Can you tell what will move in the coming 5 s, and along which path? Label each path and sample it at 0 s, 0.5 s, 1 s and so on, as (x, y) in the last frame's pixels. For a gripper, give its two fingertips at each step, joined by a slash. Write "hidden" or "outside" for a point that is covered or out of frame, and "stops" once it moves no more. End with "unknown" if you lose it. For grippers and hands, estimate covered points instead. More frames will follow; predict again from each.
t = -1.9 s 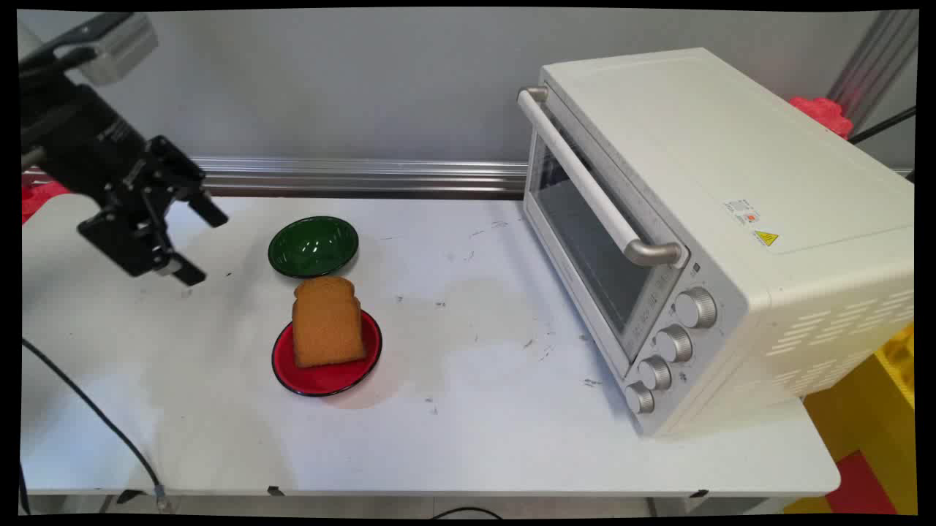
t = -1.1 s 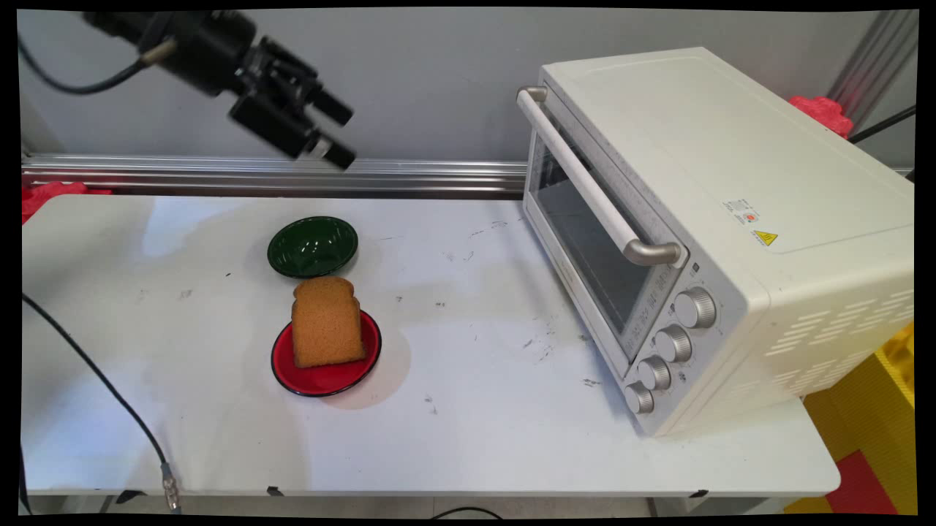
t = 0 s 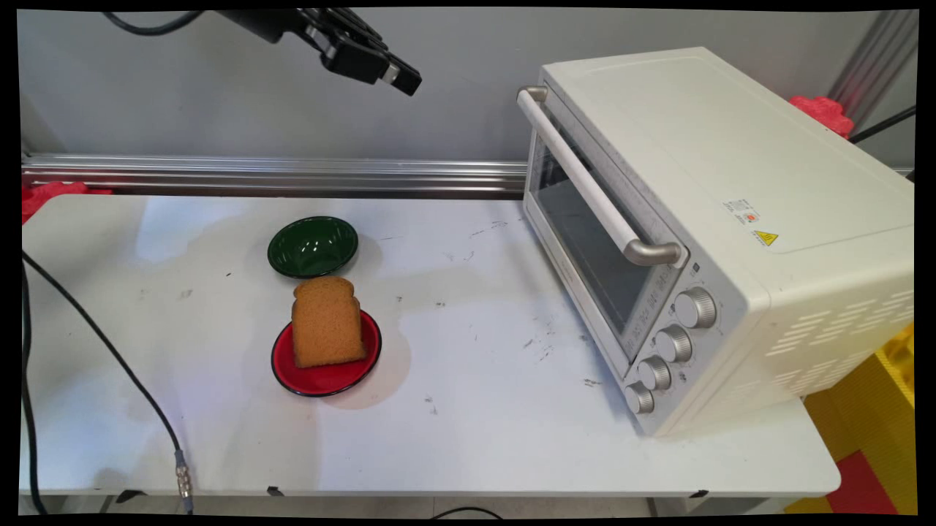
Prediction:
black robot gripper: (415, 88)/(404, 75) (448, 88)/(438, 77) (506, 85)/(497, 76) (547, 87)/(540, 80) (555, 104)/(550, 94) (559, 116)/(555, 106) (566, 124)/(561, 114) (573, 131)/(567, 121) (580, 138)/(574, 128) (583, 143)/(576, 132) (585, 147)/(578, 135)

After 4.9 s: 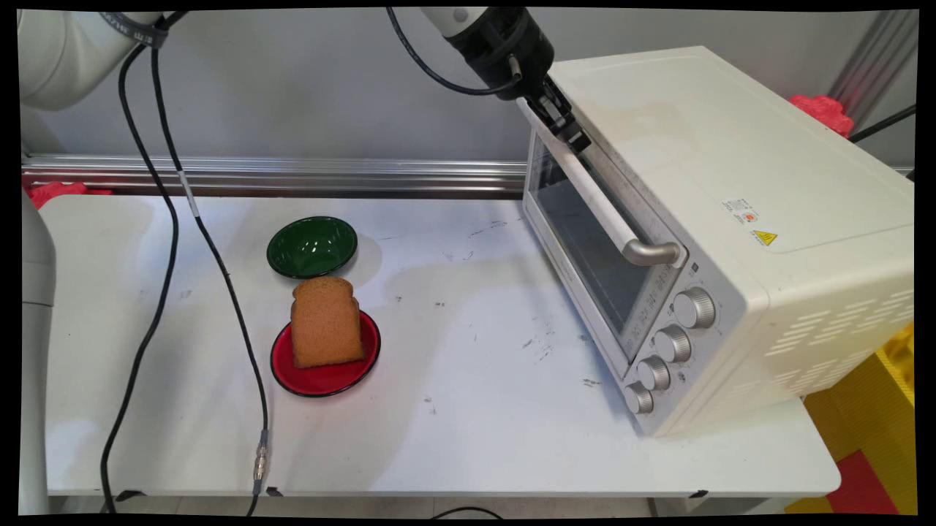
toaster oven door with handle: (589, 213) (589, 214) (588, 215) (579, 217) (570, 220) (560, 225) (551, 229) (543, 233) (535, 237) (528, 243) (521, 248)
black robot gripper: (585, 146)/(578, 134) (584, 150)/(577, 138) (582, 153)/(576, 142) (568, 161)/(562, 149) (551, 169)/(545, 157) (535, 180)/(529, 168) (518, 189)/(512, 177) (503, 195)/(497, 183) (493, 203)/(487, 191) (482, 214)/(476, 201) (470, 222)/(464, 209)

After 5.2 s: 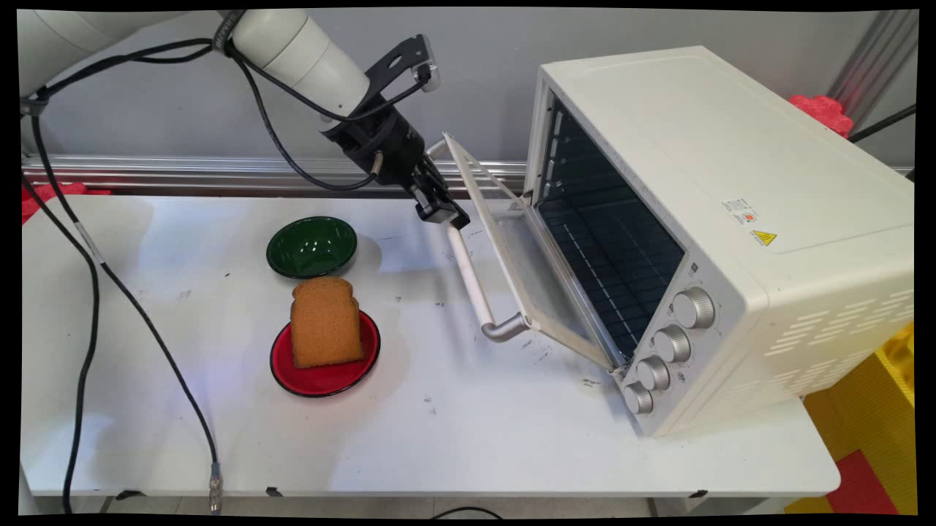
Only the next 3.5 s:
toaster oven door with handle: (518, 250) (516, 252) (513, 254) (510, 257) (506, 260) (504, 263) (501, 268) (497, 274)
black robot gripper: (465, 225)/(459, 212) (464, 233)/(458, 220) (465, 244)/(459, 231) (457, 248)/(451, 235) (450, 251)/(444, 238) (448, 254)/(442, 241) (442, 258)/(436, 245) (433, 263)/(427, 250)

